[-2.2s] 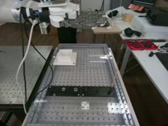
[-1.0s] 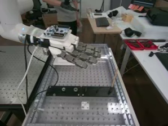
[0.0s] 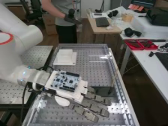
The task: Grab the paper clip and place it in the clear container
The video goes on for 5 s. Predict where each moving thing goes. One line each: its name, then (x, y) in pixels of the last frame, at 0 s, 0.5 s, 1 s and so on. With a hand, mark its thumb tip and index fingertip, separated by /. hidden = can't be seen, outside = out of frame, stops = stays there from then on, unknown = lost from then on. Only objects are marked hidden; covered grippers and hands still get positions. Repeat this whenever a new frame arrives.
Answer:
grey and white robot hand: (88, 92)/(95, 92) (89, 94)/(96, 95) (88, 94)/(95, 94) (88, 94)/(95, 94) (88, 96)/(94, 97) (88, 96)/(94, 98) (89, 96)/(95, 97) (89, 96)/(95, 97) (89, 96)/(95, 97) (89, 96)/(95, 97) (89, 92)/(95, 92)
human hand in black glove on the left: (78, 22)/(82, 23) (80, 23)/(82, 25) (80, 25)/(82, 26) (80, 26)/(82, 28) (80, 26)/(82, 29) (80, 27)/(82, 29) (80, 27)/(82, 29) (80, 27)/(82, 29) (80, 27)/(82, 29) (80, 26)/(82, 28) (80, 24)/(82, 26)

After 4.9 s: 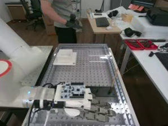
grey and white robot hand: (89, 96)/(95, 97) (90, 76)/(96, 75) (90, 56)/(98, 54) (89, 42)/(95, 39) (88, 36)/(93, 32) (90, 38)/(96, 35) (94, 45)/(102, 42) (96, 49)/(107, 46) (94, 41)/(107, 37) (92, 34)/(107, 27) (90, 28)/(107, 21)
human hand in black glove on the left: (80, 25)/(82, 28) (80, 18)/(82, 19) (79, 10)/(82, 11) (80, 7)/(83, 7) (80, 7)/(83, 7) (81, 9)/(84, 10) (82, 12)/(85, 13) (82, 14)/(86, 15) (80, 9)/(84, 10) (79, 5)/(82, 5) (78, 2)/(81, 2)

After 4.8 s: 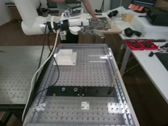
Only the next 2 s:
grey and white robot hand: (91, 29)/(107, 22) (88, 27)/(106, 20) (84, 26)/(105, 17) (80, 28)/(104, 13) (80, 29)/(106, 13)

